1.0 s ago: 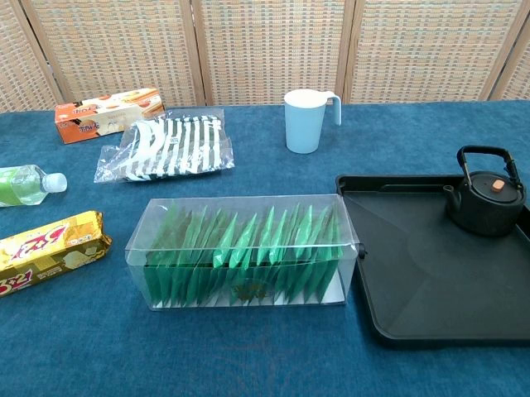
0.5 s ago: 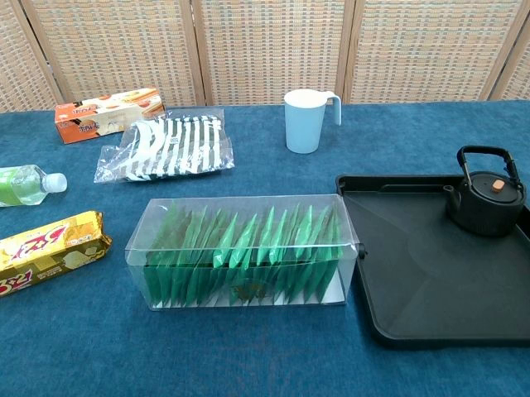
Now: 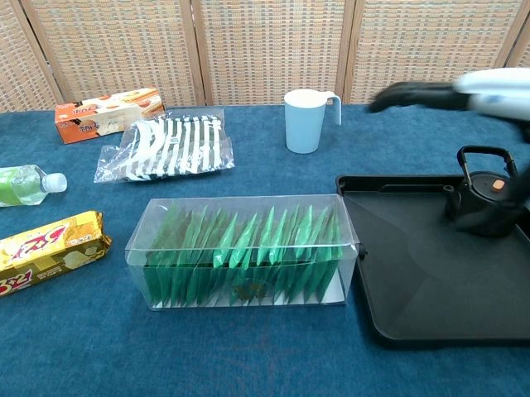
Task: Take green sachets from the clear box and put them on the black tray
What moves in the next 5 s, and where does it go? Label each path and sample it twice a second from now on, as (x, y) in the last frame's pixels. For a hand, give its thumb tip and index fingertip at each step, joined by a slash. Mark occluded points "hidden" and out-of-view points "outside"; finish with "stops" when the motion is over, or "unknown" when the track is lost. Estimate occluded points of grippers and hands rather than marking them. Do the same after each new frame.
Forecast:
clear plastic box with hinged lid: (243, 252) (243, 252) (243, 252) (236, 246) (234, 228) (235, 216) (239, 214) (249, 218) (249, 224) stops
green sachet: (276, 254) (276, 254) (276, 254) (273, 248) (274, 246) (275, 243) (278, 236) (287, 239) stops
green sachet: (285, 252) (285, 252) (285, 252) (280, 247) (280, 244) (281, 241) (285, 234) (294, 237) stops
green sachet: (292, 252) (292, 252) (292, 252) (287, 247) (287, 243) (289, 241) (291, 234) (299, 236) stops
green sachet: (300, 251) (300, 251) (300, 251) (294, 246) (295, 243) (296, 240) (300, 233) (307, 234) stops
green sachet: (309, 251) (309, 251) (309, 251) (303, 246) (303, 243) (304, 240) (308, 232) (317, 232) stops
right robot hand: (457, 225)/(369, 109) (292, 250)/(216, 155) (276, 261)/(210, 176) (267, 240)/(219, 186) (265, 178)/(232, 139) (276, 136)/(255, 111) (302, 140)/(286, 134) (316, 125)/(310, 152) (305, 124)/(271, 41) (312, 172)/(261, 125) (334, 218)/(280, 182)

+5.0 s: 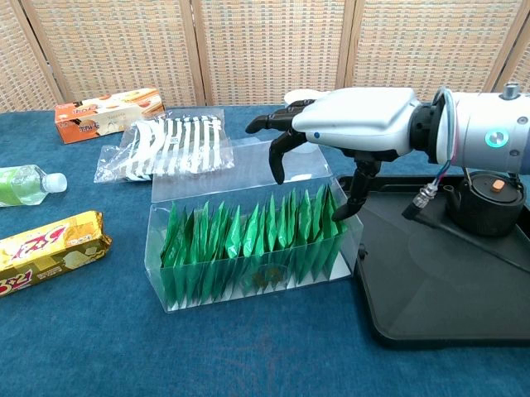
green sachet: (284, 238) (284, 238) (285, 239) (288, 240) (290, 240) (289, 230) (290, 183) (357, 122) (448, 184) (428, 244) (398, 245)
green sachet: (291, 236) (291, 236) (291, 237) (293, 238) (294, 237) (294, 227) (298, 180) (366, 121) (456, 187) (440, 252) (420, 254)
green sachet: (296, 235) (296, 235) (296, 235) (297, 236) (298, 235) (299, 224) (305, 175) (375, 119) (468, 194) (468, 276) (475, 283)
green sachet: (304, 233) (304, 233) (301, 233) (301, 234) (303, 233) (305, 221) (314, 169) (383, 116) (478, 190) (484, 262) (488, 266)
green sachet: (315, 232) (314, 232) (310, 232) (307, 232) (309, 231) (312, 218) (321, 165) (391, 114) (487, 188) (497, 267) (507, 276)
right robot hand: (334, 218)/(280, 182) (322, 228)/(274, 196) (312, 223)/(291, 208) (306, 225)/(290, 215) (303, 222)/(293, 216) (301, 206)/(295, 203) (312, 148)/(304, 142) (394, 89)/(384, 82) (507, 147)/(482, 140) (528, 178)/(461, 160) outside

